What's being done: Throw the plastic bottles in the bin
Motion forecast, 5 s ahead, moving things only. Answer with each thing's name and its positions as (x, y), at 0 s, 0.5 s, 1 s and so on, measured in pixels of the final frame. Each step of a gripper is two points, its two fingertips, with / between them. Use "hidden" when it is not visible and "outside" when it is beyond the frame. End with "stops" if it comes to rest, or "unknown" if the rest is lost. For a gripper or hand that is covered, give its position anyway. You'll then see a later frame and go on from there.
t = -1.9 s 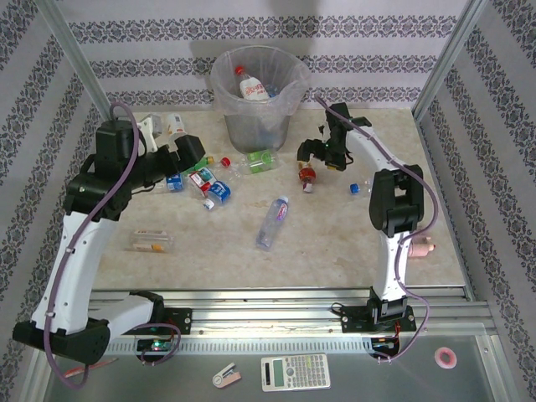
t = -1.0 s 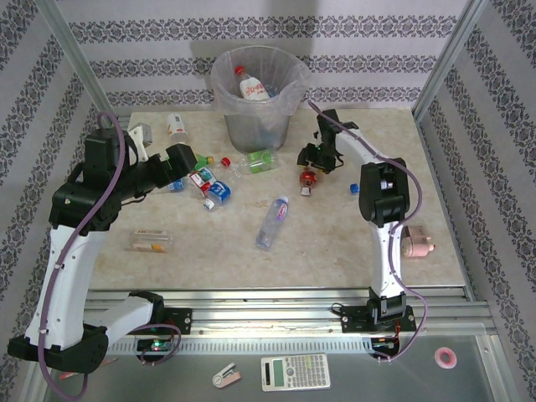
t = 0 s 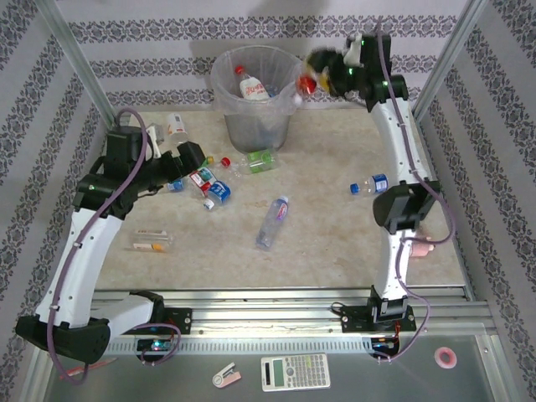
red and gold label bottle: (307, 83) (246, 85) hidden hidden hidden hidden hidden hidden hidden hidden hidden
tall bluish clear bottle: (272, 223) (272, 223) (272, 223) (272, 223) (272, 223) (272, 223) (267, 224) (232, 182) (205, 181) (227, 56) (250, 81)
robot's left gripper: (175, 170)/(201, 156) (173, 202)/(199, 184) (189, 214)/(218, 201) (236, 220)/(265, 219) (260, 217)/(283, 221) (261, 220)/(280, 224) (260, 223)/(273, 225) (232, 187)/(240, 180) (194, 185)/(203, 176) (220, 58)/(231, 36) (223, 85)/(237, 59)
robot's right gripper: (307, 65)/(318, 81) (295, 66)/(305, 90) (308, 92)/(324, 110) (315, 146)/(333, 163) (324, 153)/(342, 170) (327, 153)/(345, 169) (328, 152)/(346, 169) (328, 152)/(345, 169) (327, 152)/(344, 169) (330, 148)/(347, 165) (342, 169)/(358, 188)

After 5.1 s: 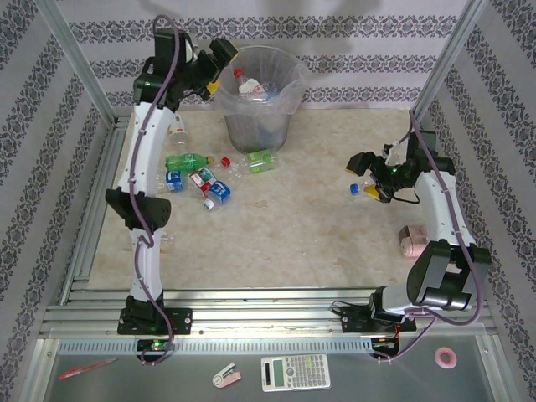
blue-capped bottle: (373, 185) (373, 185) (374, 185) (368, 185) (355, 175) (345, 144) (335, 114) (291, 100) (240, 90) stops
robot's left gripper: (217, 81)/(233, 55) (214, 103)/(240, 90) (196, 142)/(224, 135) (183, 154)/(213, 147) (185, 166)/(215, 158) (182, 182)/(210, 168) (168, 204)/(195, 185) (162, 235)/(184, 211) (151, 259)/(170, 231) (149, 261)/(163, 233) (157, 247)/(165, 231)
robot's right gripper: (347, 170)/(364, 189) (375, 188)/(395, 210) (379, 174)/(395, 197) (366, 180)/(379, 193) (339, 167)/(347, 177) (338, 142)/(344, 153) (336, 139)/(343, 149) (298, 44)/(307, 69) (305, 71)/(317, 91) (302, 115)/(316, 132) (286, 137)/(301, 151)

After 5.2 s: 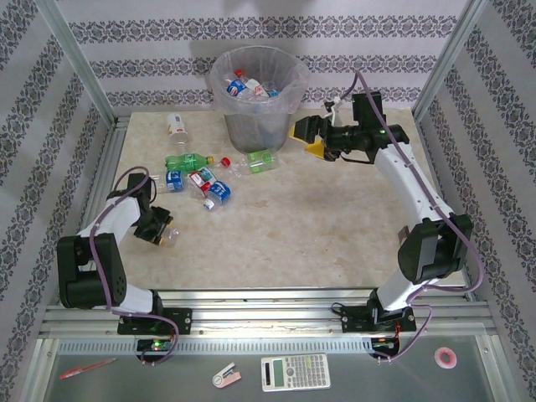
clear bottle with orange and white label: (157, 229) (200, 147) (197, 140) (221, 60) (261, 78) (266, 80) stops
blue label bottle with white cap: (170, 182) (170, 182) (170, 182) (170, 182) (170, 182) (170, 182) (170, 182) (170, 182) (169, 182) (171, 185) (183, 174)
robot's left gripper: (162, 238)/(168, 228) (202, 157)/(210, 148) (191, 183)/(201, 175) (219, 64)/(237, 41) (185, 96)/(207, 72) (164, 164)/(188, 146) (154, 200)/(163, 173) (160, 196)/(166, 169) (160, 194)/(167, 173) (157, 193)/(165, 180) (184, 160)/(194, 149)
robot's right gripper: (291, 135)/(306, 148) (297, 134)/(311, 148) (301, 140)/(316, 154) (304, 140)/(319, 155) (304, 148)/(320, 163) (305, 149)/(320, 163) (304, 150)/(319, 164) stops

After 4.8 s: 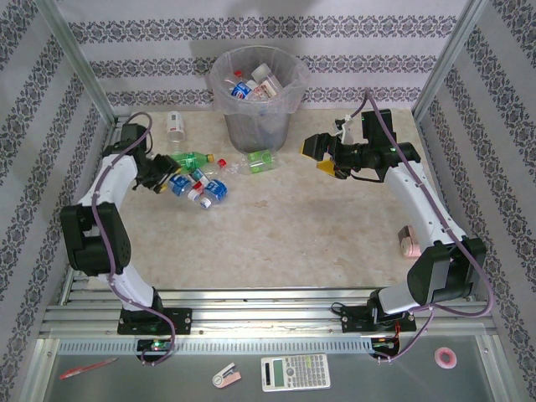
blue label bottle with white cap: (177, 183) (192, 159) (200, 101) (254, 88) (265, 85) stops
clear bottle with light green label: (256, 163) (256, 163) (256, 163) (256, 163) (256, 163) (256, 163) (258, 164) (267, 168) (276, 171) (281, 173) (284, 180)
robot's left gripper: (167, 184)/(177, 172) (191, 143)/(202, 133) (182, 123)/(194, 112) (204, 70)/(214, 41) (165, 72)/(187, 48) (167, 151)/(195, 142) (165, 163)/(194, 156) (160, 159)/(188, 151) (158, 158)/(187, 150) (163, 157)/(190, 149) (164, 157)/(191, 148)
robot's right gripper: (300, 152)/(317, 166) (300, 153)/(317, 166) (301, 154)/(317, 168) (298, 153)/(315, 166) (290, 162)/(309, 178) (272, 151)/(289, 171) (260, 150)/(275, 171) (260, 153)/(274, 171) (284, 165)/(301, 181) (283, 161)/(302, 179) (284, 167)/(299, 182)

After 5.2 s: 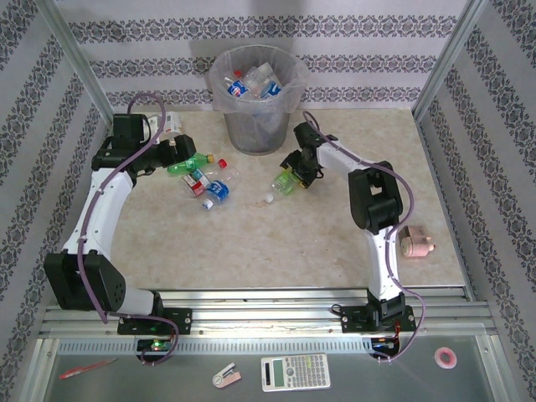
clear bottle with light green label: (285, 183) (298, 174) (301, 135) (304, 94) (300, 77) (291, 79) (282, 81) (277, 82) stops
clear bottle with white label: (174, 131) (174, 131) (174, 131) (174, 131) (174, 131) (174, 131) (174, 131) (174, 131) (174, 132) (174, 132) (166, 111)
robot's left gripper: (165, 157)/(191, 148) (167, 149)/(193, 139) (169, 144)/(193, 133) (166, 140)/(189, 128) (166, 148)/(188, 135) (156, 149)/(179, 133) (152, 136)/(176, 124) (162, 143)/(182, 132) (169, 141)/(185, 130) (171, 143)/(182, 134) (163, 124)/(175, 114)
robot's right gripper: (286, 171)/(300, 183) (301, 163)/(312, 176) (307, 107)/(316, 120) (334, 144)/(344, 156) (306, 18)/(313, 46) (318, 60)/(331, 86) (315, 95)/(330, 118) (306, 98)/(322, 121) (306, 108)/(321, 130) stops

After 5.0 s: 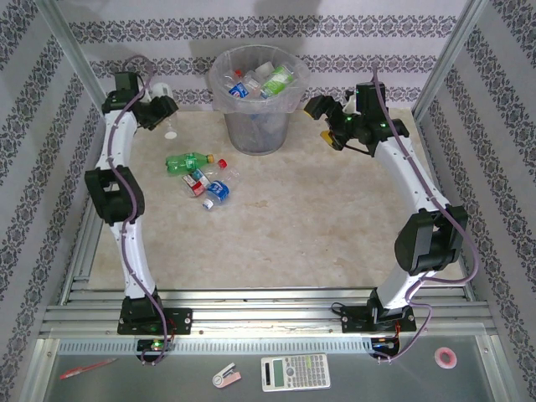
clear bottle with white label: (165, 110) (163, 133) (163, 141) (220, 102) (265, 71) stops
robot's left gripper: (161, 119)/(173, 110) (160, 141)/(172, 131) (161, 149)/(176, 139) (203, 69)/(222, 48) (156, 96)/(182, 75) (173, 180)/(199, 167) (197, 191)/(222, 189) (205, 180)/(228, 181) (214, 179)/(234, 182) (219, 186)/(236, 189) (223, 191)/(237, 193)
robot's right gripper: (307, 111)/(321, 133) (310, 110)/(324, 133) (315, 117)/(328, 140) (329, 118)/(341, 139) (329, 123)/(340, 145) (328, 126)/(340, 148) (327, 128)/(339, 148) (312, 142)/(330, 146) (311, 147)/(332, 146) (309, 146)/(330, 145) (307, 143)/(328, 143)

